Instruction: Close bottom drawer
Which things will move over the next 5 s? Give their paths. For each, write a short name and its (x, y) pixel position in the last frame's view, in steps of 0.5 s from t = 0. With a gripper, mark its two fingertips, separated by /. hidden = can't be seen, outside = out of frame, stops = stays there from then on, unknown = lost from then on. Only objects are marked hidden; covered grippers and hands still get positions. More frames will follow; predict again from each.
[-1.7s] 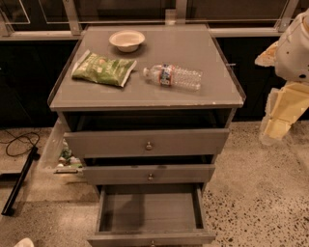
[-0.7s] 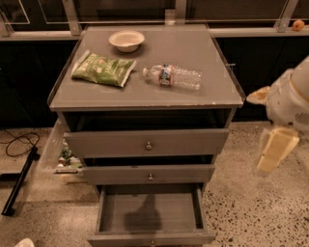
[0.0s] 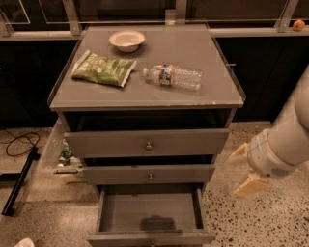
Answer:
robot gripper: (228, 160)/(234, 193) (225, 172)/(229, 193) (223, 185)/(224, 192) (212, 198)/(213, 204) (206, 210)/(207, 215) (204, 214)/(204, 219) (205, 211)/(206, 216) (206, 209)/(207, 215) (205, 210)/(205, 216) (198, 227)/(199, 232) (193, 234)/(194, 238)

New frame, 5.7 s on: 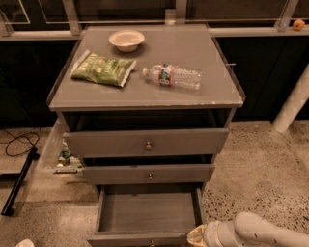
grey wooden bottom drawer: (152, 217) (152, 217) (152, 217) (152, 217) (152, 217) (152, 217) (152, 217) (151, 214) (151, 207) (151, 206) (151, 204)
robot gripper: (188, 237)/(188, 241) (184, 240)/(184, 244) (180, 243)/(180, 245) (176, 245)/(177, 245) (175, 245)/(176, 245) (174, 244)/(175, 245) (174, 244)/(174, 245) (176, 237)/(177, 245) (179, 227)/(180, 245) (172, 223)/(172, 232) (171, 220)/(171, 224)

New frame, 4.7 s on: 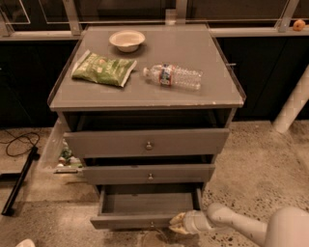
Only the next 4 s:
grey wooden bottom drawer: (151, 206) (151, 204) (151, 202) (151, 200) (151, 198) (151, 198) (151, 198) (151, 192) (151, 191)
robot gripper: (170, 222)/(169, 227) (171, 219)/(172, 223) (173, 216)/(173, 219) (174, 214)/(174, 217) (175, 211)/(176, 214) (176, 210)/(175, 217) (176, 206)/(174, 226) (181, 195)/(177, 231) (176, 196)/(173, 227)

